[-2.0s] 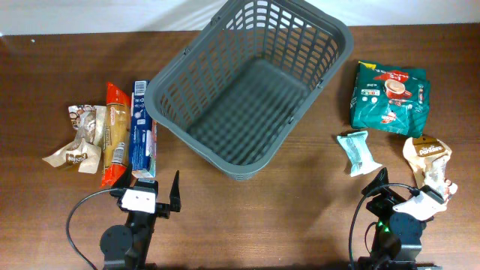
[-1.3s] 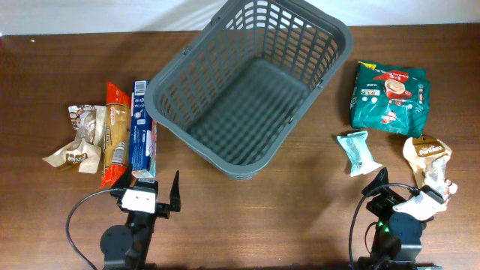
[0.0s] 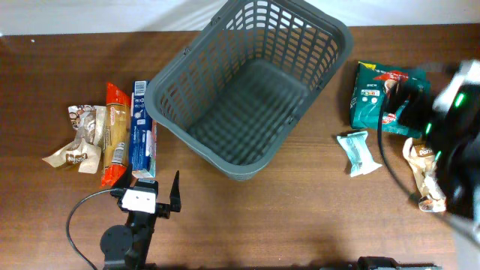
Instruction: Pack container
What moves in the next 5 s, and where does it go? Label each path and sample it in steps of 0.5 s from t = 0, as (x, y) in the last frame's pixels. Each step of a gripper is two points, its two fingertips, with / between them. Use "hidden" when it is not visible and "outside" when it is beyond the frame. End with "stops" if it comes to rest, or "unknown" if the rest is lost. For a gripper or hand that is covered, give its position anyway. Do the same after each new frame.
grey plastic basket: (250, 86) (250, 86) (250, 86) (250, 86) (245, 83) (241, 80) (237, 74) (239, 61) (245, 52) stops
robot's right gripper: (396, 79)/(444, 94) (368, 17)/(416, 13) (333, 37)/(368, 17) (317, 37)/(348, 15) (309, 34)/(334, 19) (316, 30)/(325, 26) (321, 35)/(326, 33) (325, 42)/(331, 42) (331, 57)/(336, 58) (332, 63)/(337, 65) (334, 64)/(338, 65)

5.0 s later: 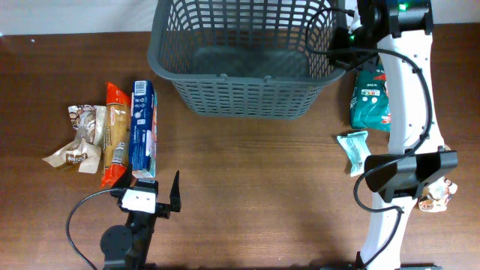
green coffee bag: (390, 98) (390, 98) (390, 98) (390, 98) (390, 98) (390, 98) (390, 98) (389, 99) (373, 93) stops
robot's right gripper: (334, 64)/(338, 65) (335, 66)/(340, 68) (334, 65)/(339, 66) (328, 65)/(351, 67) (338, 46)/(372, 48) outside (421, 79)/(451, 97) (393, 96)/(419, 111) (389, 96)/(389, 96) (389, 95)/(399, 102) (387, 94)/(406, 107)

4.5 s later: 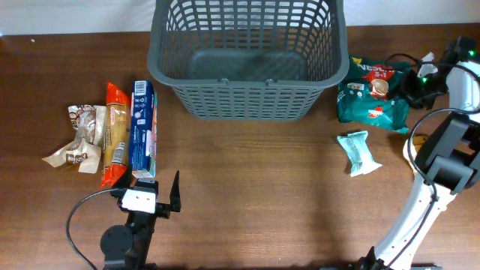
green coffee bag: (373, 94) (372, 92) (370, 90) (374, 79) (388, 53) (401, 27) (364, 13) (306, 26) (291, 39) (295, 46) (282, 60)
robot's right gripper: (389, 95)/(399, 102) (387, 94)/(406, 107) (384, 92)/(385, 92) (387, 95)/(387, 95) (422, 59)/(422, 60) outside outside outside (308, 22)/(308, 22) (309, 33)/(310, 33) (294, 54)/(296, 54)

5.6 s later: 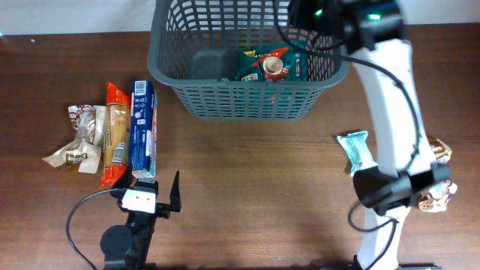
beige and brown pouch: (431, 172) (431, 172) (431, 172) (431, 172) (430, 170) (427, 164) (426, 120) (391, 27) (284, 11) (219, 30) (211, 40)
robot's right gripper: (292, 4)/(313, 7) outside (445, 114)/(476, 122) (423, 162)/(457, 162) (417, 174)/(447, 171) (430, 172)/(430, 172) (419, 140)/(419, 140) outside outside (215, 36)/(215, 36) (209, 45)/(209, 45)

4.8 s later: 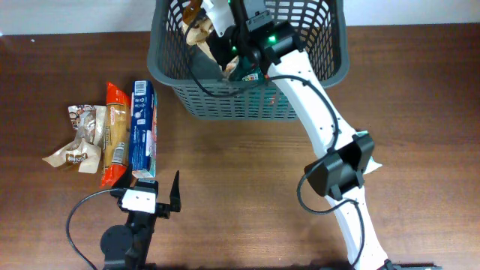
beige and brown pouch: (210, 38) (212, 43) (215, 55) (214, 69) stops
small light teal packet: (359, 153) (359, 153) (359, 153) (359, 153) (359, 153) (359, 153) (359, 153) (359, 153) (361, 153) (314, 107) (268, 61)
robot's right gripper: (209, 41)/(209, 41) (210, 47)/(211, 47) (216, 59)/(216, 59) (205, 60)/(222, 60) outside (464, 22)/outside (373, 132)/(397, 133) (360, 156)/(384, 154) (364, 161)/(366, 161) (389, 84)/(391, 84) (337, 0)/outside

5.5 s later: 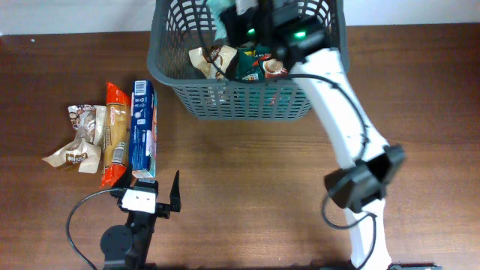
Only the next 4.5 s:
small light teal packet: (221, 15) (196, 35) (195, 50) (197, 71) (198, 85) stops
robot's left gripper: (136, 165)/(176, 171) (136, 165)/(176, 171) (136, 165)/(176, 171) (136, 165)/(176, 171) (136, 165)/(176, 171) (136, 165)/(176, 171) (136, 165)/(176, 171) (136, 165)/(176, 171) (173, 169)/(205, 189) (199, 186)/(219, 212)
robot's right gripper: (222, 19)/(223, 18) (199, 46)/(201, 46) (201, 58)/(203, 58) (197, 62)/(210, 64) (199, 49)/(217, 48) outside outside (451, 57)/outside stops

